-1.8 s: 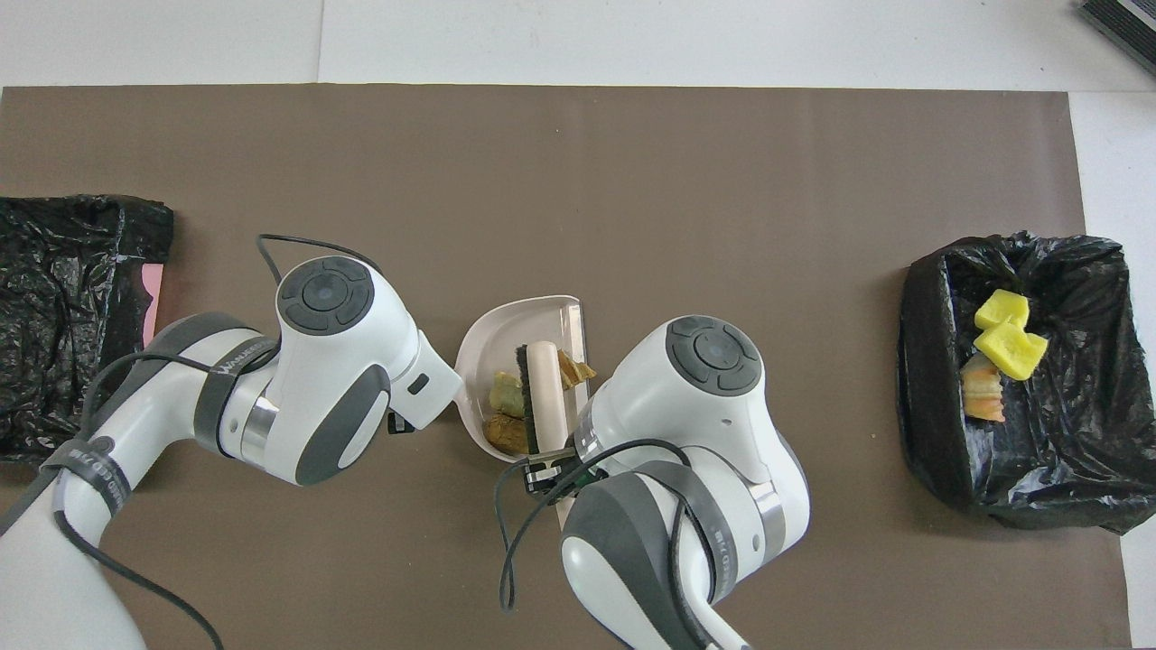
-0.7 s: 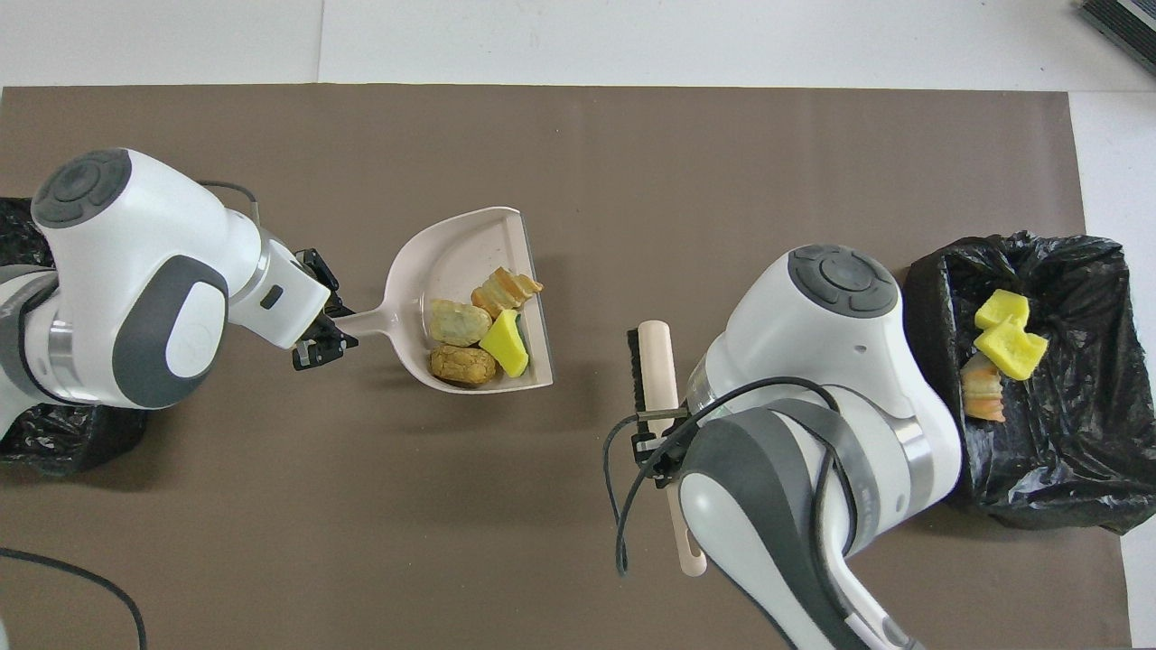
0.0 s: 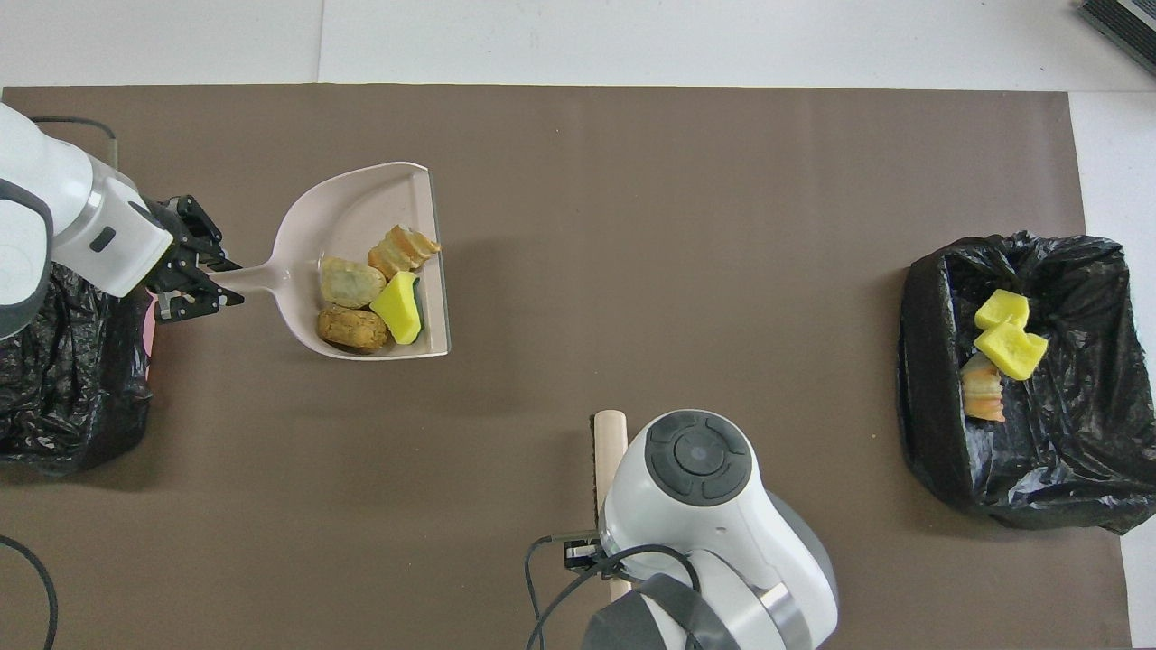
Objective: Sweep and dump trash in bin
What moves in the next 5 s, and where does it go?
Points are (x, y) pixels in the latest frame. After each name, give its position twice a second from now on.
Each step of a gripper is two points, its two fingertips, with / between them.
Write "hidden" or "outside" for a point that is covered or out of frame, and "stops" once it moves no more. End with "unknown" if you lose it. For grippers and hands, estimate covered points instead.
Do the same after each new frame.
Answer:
beige dustpan: (334, 264) (245, 269) (157, 287) (89, 298) (44, 312) (22, 325) (12, 331) (4, 278) hidden (29, 247) (69, 239)
beige hand brush: (612, 527) (576, 560) (560, 566) stops
yellow sponge piece: (397, 307) (308, 314) (218, 332) (139, 344) (60, 359) (12, 371) hidden (7, 363) (38, 354) (56, 348) (56, 348)
striped bread piece: (405, 251) (317, 256) (229, 271) (149, 282) (71, 296) (24, 307) (10, 314) (13, 304) (60, 268) (85, 251) hidden
pale greenish food lump: (350, 282) (261, 285) (171, 300) (88, 312) (25, 325) hidden hidden hidden (16, 327) hidden (16, 327)
brown food lump: (352, 327) (261, 332) (168, 348) (86, 362) (23, 378) hidden hidden hidden (4, 403) stops
robot's left gripper: (233, 297)/(233, 273) (141, 293)/(143, 269) (33, 306)/(37, 282) outside outside outside outside outside outside outside outside
robot's right gripper: (631, 568)/(609, 569) (591, 605)/(571, 606) (566, 616)/(545, 617) (593, 574)/(522, 576) (714, 460)/(635, 458) (905, 368)/(817, 369) (1024, 320)/(929, 318) (1089, 308)/(989, 300) (1096, 294)/(996, 285) (1096, 294)/(996, 285) (1110, 295)/(1009, 285)

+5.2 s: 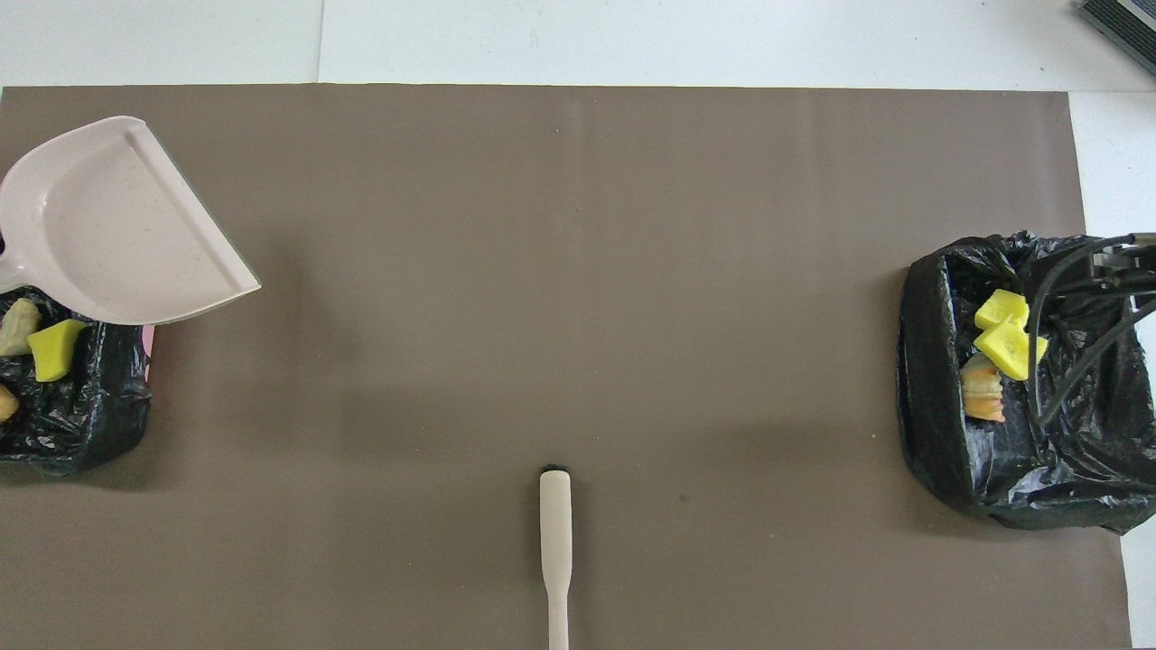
beige dustpan: (105, 231) (219, 240) (313, 257) (379, 263) (505, 276) (565, 297) (569, 311) stops
robot's left gripper: outside (124, 330)/(99, 315) (274, 345)/(249, 335) (399, 343)/(374, 337) (535, 351)/(512, 349) (573, 381)/(551, 380) (568, 356)/(505, 358) (446, 283)/(375, 285) (320, 257)/(245, 256) (250, 257)/(165, 252) (218, 266)/(127, 259)

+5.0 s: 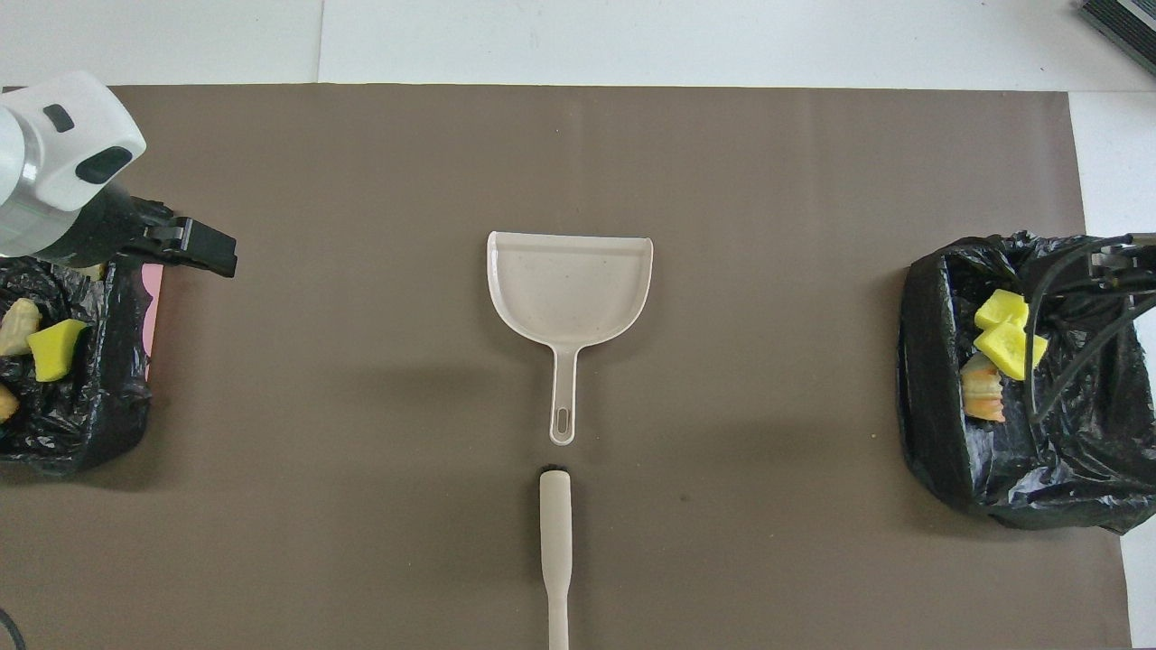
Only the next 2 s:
robot's left gripper: (223, 264)/(133, 257) (152, 268)/(48, 258) (125, 291)/(20, 278) stops

